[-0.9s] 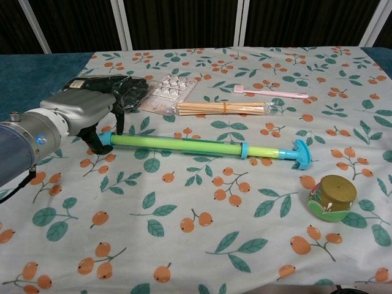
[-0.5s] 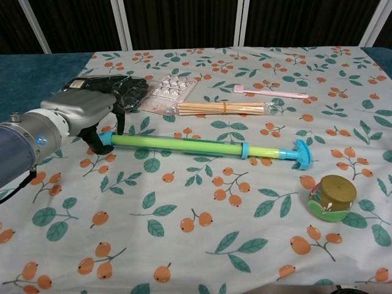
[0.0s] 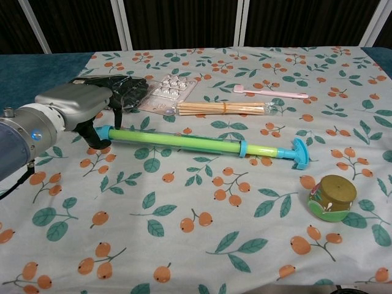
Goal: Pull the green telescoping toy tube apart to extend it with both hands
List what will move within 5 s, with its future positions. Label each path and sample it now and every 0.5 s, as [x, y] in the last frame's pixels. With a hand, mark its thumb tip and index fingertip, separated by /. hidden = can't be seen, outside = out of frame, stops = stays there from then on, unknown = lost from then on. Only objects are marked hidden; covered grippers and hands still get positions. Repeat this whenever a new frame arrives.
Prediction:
green and blue telescoping toy tube: [202, 143] [197, 137] [193, 127] [191, 125] [196, 126] [199, 127] [203, 127] [203, 126] [204, 126] [206, 121] [207, 112]
left robot hand: [108, 143]/[118, 128] [105, 136]/[114, 121] [104, 124]/[111, 110] [102, 123]/[110, 108] [107, 125]/[115, 110] [111, 126]/[118, 112] [114, 126]/[122, 111] [115, 125]/[123, 110] [115, 124]/[123, 109] [111, 122]/[118, 106] [90, 118]/[95, 102]
right robot hand: outside outside outside [312, 112]/[301, 77] [296, 125]/[291, 104] [287, 137]/[285, 120] [278, 142]/[278, 126] [277, 143]/[279, 130] [279, 142]/[282, 131] [289, 135]/[291, 124] [313, 120]/[316, 109]

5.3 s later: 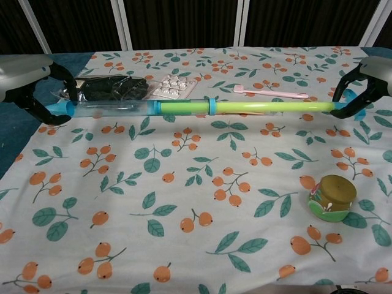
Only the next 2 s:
green and blue telescoping toy tube: [206, 107] [215, 102] [224, 107] [229, 116] [227, 115]
left robot hand: [69, 118]/[74, 102] [57, 113]/[63, 99] [56, 120]/[68, 86] [55, 131]/[75, 69] outside
right robot hand: [333, 113]/[335, 101] [360, 107]/[363, 96] [373, 109]/[377, 83] [376, 115]/[383, 67] outside

